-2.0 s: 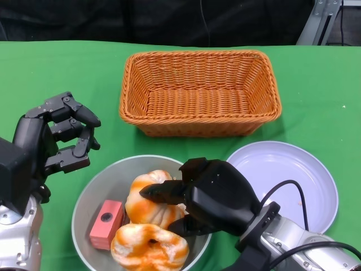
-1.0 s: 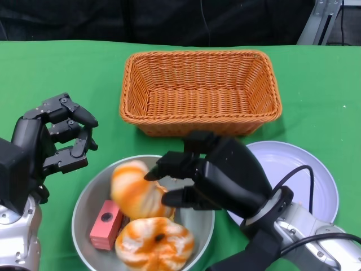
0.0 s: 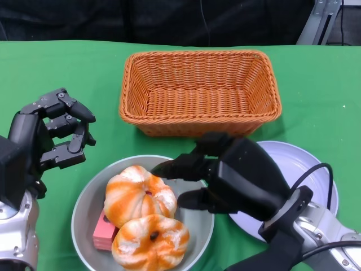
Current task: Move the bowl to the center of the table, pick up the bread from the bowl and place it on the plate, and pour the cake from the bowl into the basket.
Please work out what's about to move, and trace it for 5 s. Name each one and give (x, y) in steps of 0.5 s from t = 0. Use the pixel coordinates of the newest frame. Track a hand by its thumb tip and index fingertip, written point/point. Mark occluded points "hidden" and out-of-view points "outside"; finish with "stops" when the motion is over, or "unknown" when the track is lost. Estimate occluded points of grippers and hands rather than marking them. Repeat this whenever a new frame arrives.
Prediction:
ring-shaped bread: (151, 243) (151, 243) (151, 243) (152, 243) (150, 243) (144, 243) (143, 243) (143, 243) (144, 242) (149, 238) (156, 233)
left robot hand: (85, 123)/(95, 120) (88, 120)/(97, 117) (91, 117)/(98, 114) (87, 119)/(98, 116) (86, 118)/(97, 116) (82, 116)/(94, 113) (81, 115)/(94, 112) (81, 115)/(94, 112) (81, 115)/(94, 113) stops
right robot hand: (177, 200)/(151, 172) (169, 228)/(133, 176) (162, 245)/(123, 190) (161, 250)/(120, 194) (157, 249)/(117, 192) (148, 250)/(113, 192) (146, 251)/(112, 194) (145, 249)/(112, 194) (145, 243)/(115, 195) (150, 234)/(121, 193) (157, 224)/(128, 190)

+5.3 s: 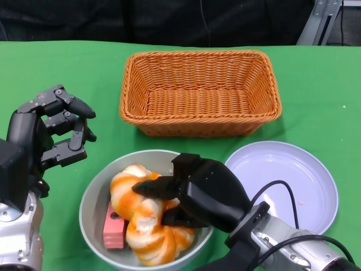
ring-shaped bread: (160, 230) (160, 220) (161, 212) (162, 200) (165, 180) (178, 169) (213, 151) (248, 146) (271, 155) (282, 171) (289, 195)
plump orange-striped bread: (143, 193) (139, 190) (137, 188) (139, 186) (148, 190) (158, 197) stops
salmon-pink rectangular cake: (116, 224) (119, 228) (122, 231) stops
left robot hand: (82, 118)/(95, 116) (82, 120)/(95, 118) (82, 122)/(95, 119) (82, 123)/(94, 120) (81, 123)/(93, 121) (80, 122)/(91, 119) (78, 123)/(89, 120) stops
right robot hand: (161, 219)/(132, 188) (163, 206)/(136, 180) (166, 197)/(140, 174) (170, 185)/(145, 161) (179, 165)/(153, 140) (194, 156)/(168, 129) (232, 142)/(210, 118) (266, 142)/(251, 116) (285, 152)/(278, 124) (293, 167)/(289, 140) (297, 187)/(294, 164)

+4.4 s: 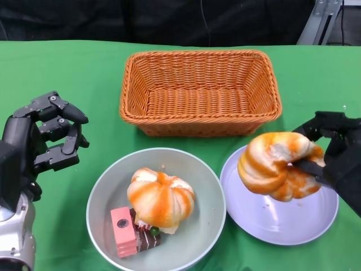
ring-shaped bread: (281, 166) (288, 190) (292, 203) (289, 201) (284, 195) (282, 190) stops
left robot hand: (77, 124)/(88, 121) (77, 122)/(88, 120) (78, 120)/(89, 118) (79, 120)/(89, 118) (79, 121)/(90, 119) (80, 122)/(90, 120) (82, 121)/(92, 119) (84, 120)/(93, 117) (86, 120)/(95, 117) (89, 121)/(97, 118) (91, 121)/(99, 118)
right robot hand: (292, 163)/(288, 135) (296, 183)/(293, 159) (298, 193)/(294, 172) (294, 195)/(289, 167) (285, 198)/(286, 155) (275, 196)/(280, 145) (228, 211)/(221, 157) (172, 232)/(149, 173) (163, 236)/(137, 176) (167, 236)/(140, 175) (170, 236)/(143, 174)

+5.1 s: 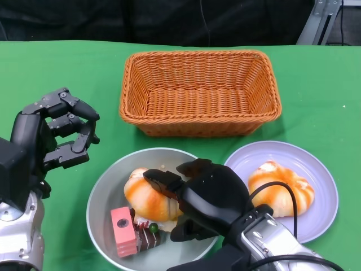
plump orange-striped bread: (157, 195) (157, 197) (156, 198) (156, 199) (157, 181) (160, 168) (178, 149) (237, 151) (286, 157) (296, 172) (297, 182)
left robot hand: (91, 121)/(99, 118) (91, 122)/(99, 118) (91, 122)/(99, 119) (91, 122)/(99, 119) (90, 123)/(98, 120) (89, 124)/(97, 121) (89, 124)/(97, 121) (85, 124)/(94, 121) stops
right robot hand: (171, 235)/(143, 174) (169, 232)/(142, 179) (166, 229)/(141, 183) (164, 226)/(140, 188) (164, 209)/(143, 168) (168, 196)/(148, 158) (186, 182)/(170, 139) (238, 184)/(230, 141) (281, 189)/(279, 146) (293, 202)/(289, 161) (295, 209)/(288, 170)

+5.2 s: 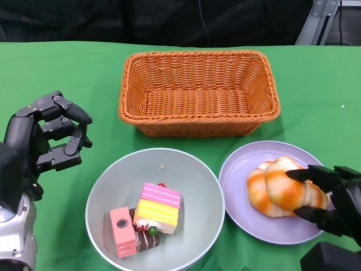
ring-shaped bread: (281, 189) (278, 186) stops
plump orange-striped bread: (295, 185) (291, 182) (290, 180) (302, 180) stops
lavender plate: (279, 193) (276, 189) (274, 186) stops
left robot hand: (83, 124)/(92, 121) (84, 126)/(93, 123) (84, 127)/(93, 125) (84, 129)/(92, 126) (84, 129)/(93, 126) (85, 134)/(93, 131) (90, 142)/(96, 139) (104, 150)/(111, 132) (108, 172)/(118, 141) (104, 201)/(121, 174) (80, 226)/(110, 201)
right robot hand: (294, 211)/(285, 173) (288, 212)/(282, 168) (282, 213)/(278, 159) (272, 210)/(275, 134) (311, 152)/(303, 120) (325, 165)/(318, 159) (330, 165)/(326, 161) (329, 157)/(326, 152) (328, 153)/(324, 148) stops

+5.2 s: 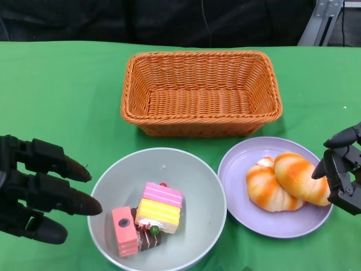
left robot hand: (67, 235)/(102, 210) (79, 242)/(117, 221) (95, 253)/(130, 239) (90, 258)/(120, 249) (89, 261)/(119, 252) (88, 264)/(117, 256) (95, 269)/(124, 260) (101, 270)/(128, 261) (102, 270)/(127, 261) (104, 270)/(129, 262) (108, 270)/(133, 265)
right robot hand: (328, 150)/(324, 145) (328, 148)/(324, 141) (328, 148)/(326, 141) (329, 148)/(326, 142) (329, 146)/(326, 139) (329, 144)/(327, 137) (330, 146)/(327, 139) (330, 148)/(327, 141) stops

